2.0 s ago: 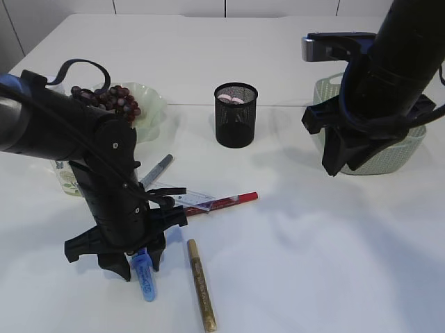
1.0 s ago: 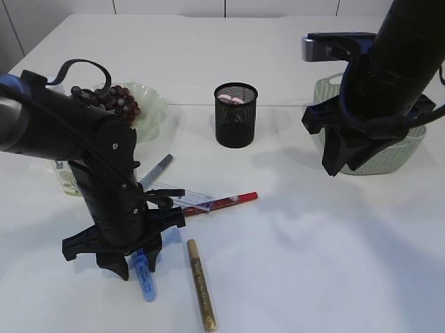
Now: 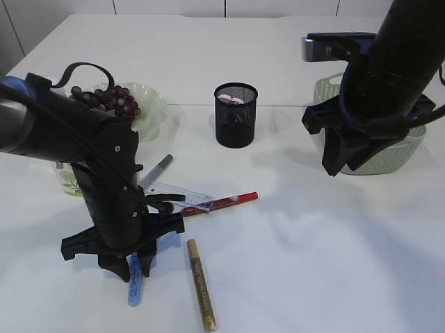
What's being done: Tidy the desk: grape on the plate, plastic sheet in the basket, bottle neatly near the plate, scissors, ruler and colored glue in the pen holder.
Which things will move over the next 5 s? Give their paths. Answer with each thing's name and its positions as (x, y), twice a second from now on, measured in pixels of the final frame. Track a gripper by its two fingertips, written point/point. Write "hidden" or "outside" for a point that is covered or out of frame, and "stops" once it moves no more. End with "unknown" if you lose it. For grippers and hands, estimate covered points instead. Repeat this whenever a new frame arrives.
blue scissors: (138, 261) (136, 260) (130, 266) (129, 268) (130, 268) (130, 265) (132, 258) (135, 238) (145, 216) (163, 185) (184, 146)
robot's left gripper: (131, 276)/(146, 272) (129, 275)/(142, 272) (118, 274)/(130, 276) (116, 275)/(127, 278) (118, 276)/(129, 279) (121, 269)/(132, 273) (122, 269)/(133, 272) (125, 246)/(136, 249) (136, 227)/(147, 229) (156, 197)/(166, 200) (178, 161)/(188, 163)

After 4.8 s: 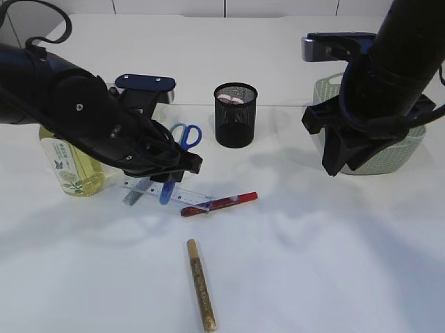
blue scissors: (177, 161) (195, 124) (217, 57) (216, 21) (216, 19) (227, 34) (238, 50) (232, 56) (232, 65) (233, 67) (234, 91)
robot's left gripper: (171, 174)/(181, 176) (189, 142)/(199, 144) (219, 76)/(229, 77) (211, 14)/(221, 14) (227, 14)/(236, 14) (241, 30)/(250, 31) (244, 57)/(252, 57) (237, 62)/(244, 62) (237, 70)/(244, 70) stops
robot's right gripper: (328, 169)/(348, 165) (361, 148)/(382, 147) (378, 132)/(398, 132) (376, 128)/(396, 128) (374, 124)/(394, 124) (372, 119)/(392, 119) (372, 117)/(392, 117) (372, 117)/(392, 117) (372, 115)/(391, 115) stops

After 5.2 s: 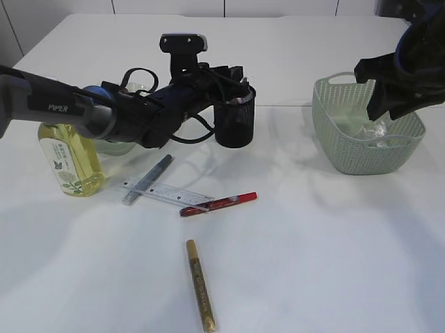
robot's left gripper: (235, 71)/(246, 72) (234, 76)/(246, 77) (218, 61)/(234, 62) (165, 58)/(182, 59) (94, 50)/(117, 52) (108, 59)/(129, 61) (96, 35)/(118, 38) outside outside outside outside
robot's right gripper: (371, 114)/(391, 114) (371, 114)/(391, 114) (373, 114)/(393, 113) (374, 104)/(394, 104) (377, 122)/(397, 121) (377, 123)/(398, 122) (350, 130)/(368, 126) (249, 125)/(264, 118) (214, 138)/(228, 131) (205, 153)/(217, 146) (207, 142)/(218, 134)

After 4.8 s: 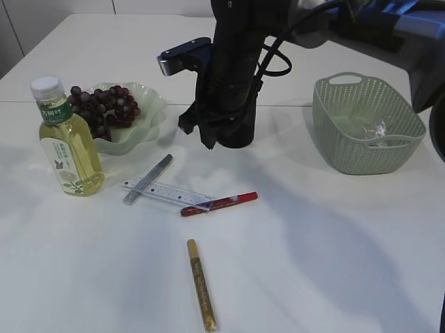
robot's right gripper: (208, 143)/(220, 135) (203, 144)/(213, 135) (203, 145)/(213, 134) (197, 148)/(211, 133) (170, 180)/(185, 163) (150, 180)/(165, 160) (159, 192)/(172, 172) (163, 193)/(175, 172) (163, 197)/(176, 177) (164, 199)/(177, 179) (165, 202)/(178, 182)

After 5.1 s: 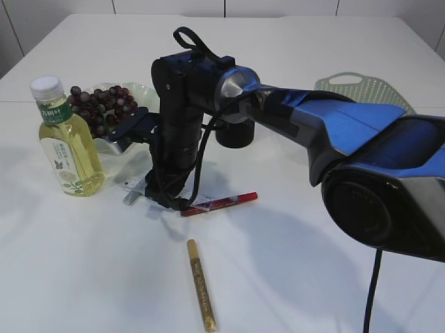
clear plastic ruler: (168, 194) (168, 194) (168, 194) (168, 194) (168, 195) (168, 196) (168, 196) (161, 186) (162, 177) (174, 174) (185, 174)
robot's right gripper: (165, 202)/(178, 182) (166, 200)/(177, 183) (167, 199)/(177, 184) (166, 199)/(177, 183) (166, 201)/(177, 184) (168, 205)/(178, 189) (169, 203)/(177, 190) (162, 195)/(171, 182) (158, 184)/(169, 172) (163, 164)/(176, 154) (180, 179)/(193, 168)

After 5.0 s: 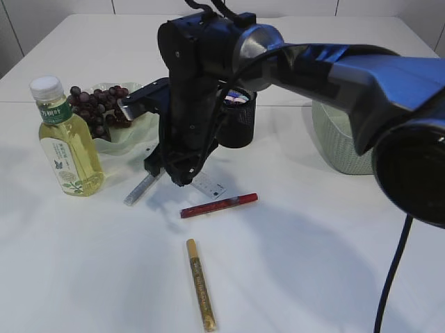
clear plastic ruler: (185, 171) (190, 199) (186, 151) (206, 56) (227, 14) (237, 20) (234, 33) (230, 45) (226, 58) (229, 87) (235, 104)
robot's right gripper: (179, 179)/(192, 168) (183, 206)/(197, 194) (186, 159)/(200, 145) (202, 69)/(219, 57) (216, 17)/(235, 8) (230, 29)/(247, 23) (221, 48)/(236, 42) (224, 58)/(239, 52) (224, 56)/(239, 51) (222, 63)/(241, 57) (221, 59)/(241, 53)

